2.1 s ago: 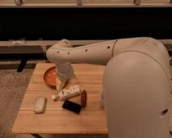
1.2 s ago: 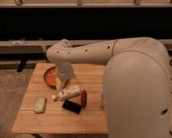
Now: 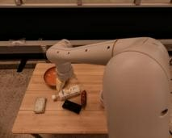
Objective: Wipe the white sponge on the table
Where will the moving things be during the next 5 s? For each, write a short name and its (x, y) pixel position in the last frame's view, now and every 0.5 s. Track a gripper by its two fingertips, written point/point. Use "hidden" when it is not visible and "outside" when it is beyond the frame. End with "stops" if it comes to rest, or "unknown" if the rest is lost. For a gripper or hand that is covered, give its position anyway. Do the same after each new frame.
white sponge: (40, 105) (40, 105) (40, 105) (40, 105) (40, 105) (40, 105) (40, 105) (40, 105) (41, 104) (40, 102) (33, 103)
robot's right gripper: (60, 92)/(75, 80) (59, 92)/(74, 80) (43, 100)/(60, 87) (30, 108)/(47, 95) (29, 110)/(46, 97) (29, 112)/(46, 99) (32, 111)/(47, 98) (35, 110)/(45, 102) (41, 104)/(42, 103) (40, 101)/(41, 100) (33, 102)/(34, 101)

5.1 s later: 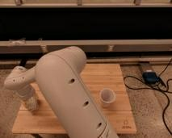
white sponge: (32, 104) (31, 112) (39, 108) (41, 104) (37, 101) (34, 101) (36, 104) (40, 104) (38, 102) (35, 101) (36, 104)
robot's right gripper: (31, 103)/(32, 102) (29, 111)/(30, 110) (40, 106)/(40, 105) (42, 105)/(42, 104) (35, 99)/(36, 98) (31, 100)/(32, 99) (29, 106)/(30, 105) (40, 103)/(41, 102) (44, 96)/(45, 95) (36, 99)/(37, 98) (30, 108)/(31, 107)

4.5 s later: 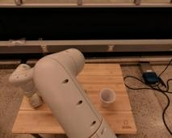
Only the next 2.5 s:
white sponge: (35, 101) (36, 104) (38, 104) (44, 97) (39, 98) (34, 102)
robot's right gripper: (36, 99)/(37, 98) (30, 108)/(31, 107) (39, 103)/(40, 102) (40, 99)/(49, 91) (29, 105)/(43, 92) (25, 109)/(40, 94)

